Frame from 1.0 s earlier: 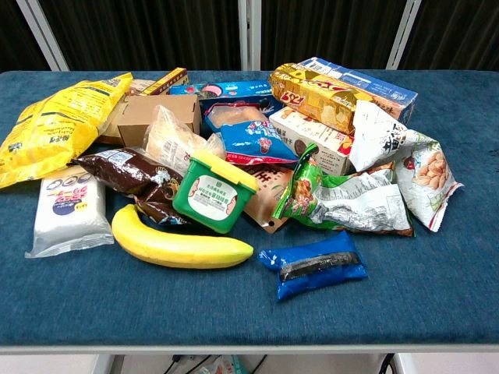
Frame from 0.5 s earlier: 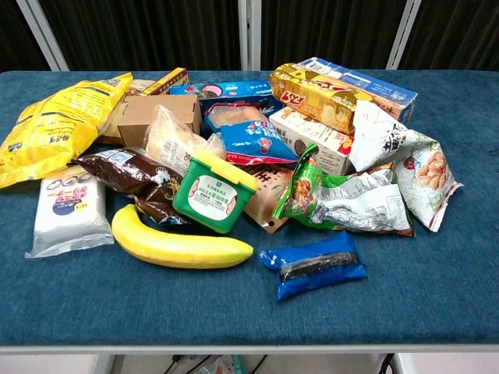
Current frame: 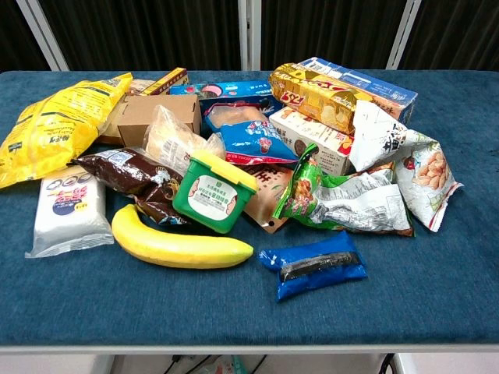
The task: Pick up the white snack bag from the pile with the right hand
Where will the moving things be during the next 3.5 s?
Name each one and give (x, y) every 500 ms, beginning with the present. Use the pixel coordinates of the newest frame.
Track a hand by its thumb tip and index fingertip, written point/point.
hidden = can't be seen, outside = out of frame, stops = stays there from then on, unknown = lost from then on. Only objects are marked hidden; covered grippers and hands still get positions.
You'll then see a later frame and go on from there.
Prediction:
white snack bag: (406, 160) (406, 160) (401, 161) (399, 162) (408, 153) (417, 107) (333, 59) (285, 48)
five-fingered robot hand: outside (457, 205)/(427, 115) (420, 207)/(400, 126) (413, 205)/(403, 135) (424, 191)/(422, 131) (436, 149)/(438, 82) (353, 97)/(352, 27) (306, 84)/(300, 12)

